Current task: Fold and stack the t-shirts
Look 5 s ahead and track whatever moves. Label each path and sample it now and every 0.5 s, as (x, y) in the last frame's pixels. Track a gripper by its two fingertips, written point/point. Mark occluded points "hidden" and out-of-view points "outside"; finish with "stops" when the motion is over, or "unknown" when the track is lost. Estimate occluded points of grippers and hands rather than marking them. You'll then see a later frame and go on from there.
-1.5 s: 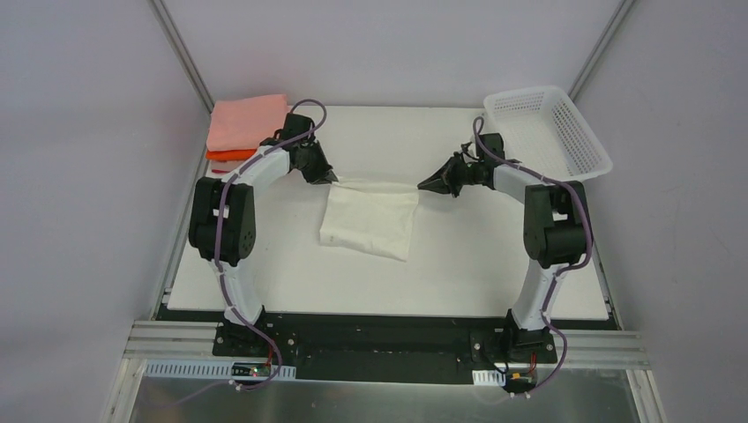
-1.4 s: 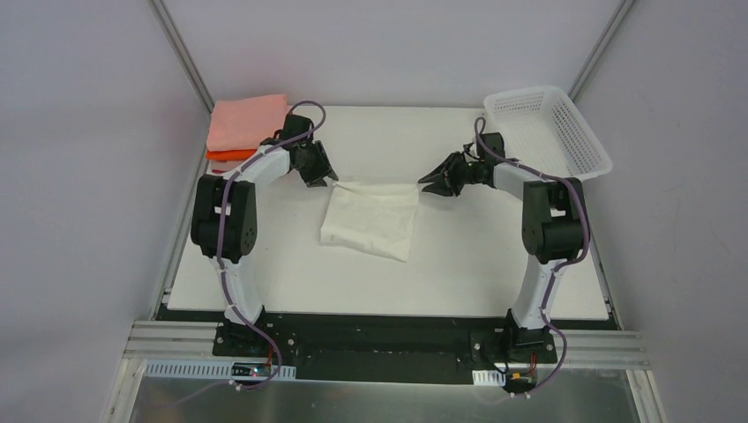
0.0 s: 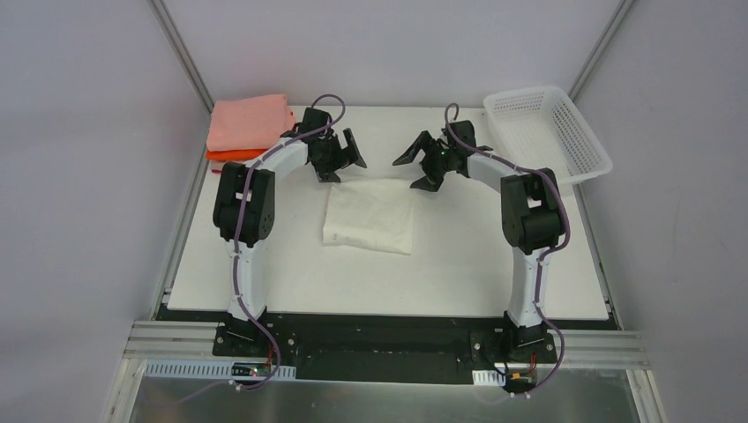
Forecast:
white folded t-shirt: (369, 215) (369, 215) (368, 215) (368, 215) (368, 215) (368, 215) (362, 210) (353, 203) (331, 159) (290, 125) (292, 118)
left gripper: (366, 167)/(340, 182) (364, 192)/(338, 207) (362, 217)/(336, 232) (349, 227)/(323, 241) (333, 206)/(303, 220) (342, 210)/(321, 217) (345, 200)/(332, 205) (346, 186)/(339, 188) (330, 139)/(325, 142) (293, 108)/(287, 109) (290, 97)/(285, 99)
right gripper: (393, 165)/(410, 187) (388, 192)/(407, 214) (384, 220)/(404, 240) (389, 233)/(411, 252) (425, 217)/(449, 234) (433, 222)/(459, 240) (439, 225)/(465, 241) (447, 228)/(473, 242) (451, 229)/(475, 242) stops

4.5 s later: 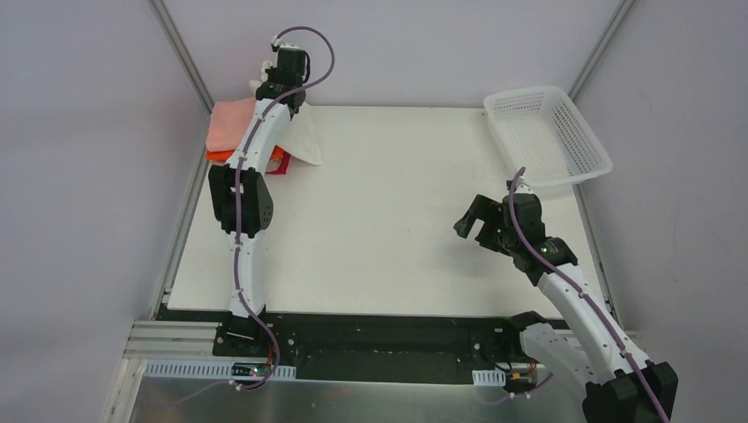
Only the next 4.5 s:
white folded t-shirt: (290, 125) (292, 119) (287, 102) (271, 102) (259, 114) (255, 118) stops
left gripper: (293, 109)/(288, 110) (291, 98)/(285, 99) (280, 83)/(274, 84) (253, 83)/(247, 84) (234, 95)/(229, 98) (237, 95)/(211, 99) (248, 87)/(195, 96) (260, 90)/(207, 105) (261, 115)/(215, 127) (250, 104)/(202, 125)

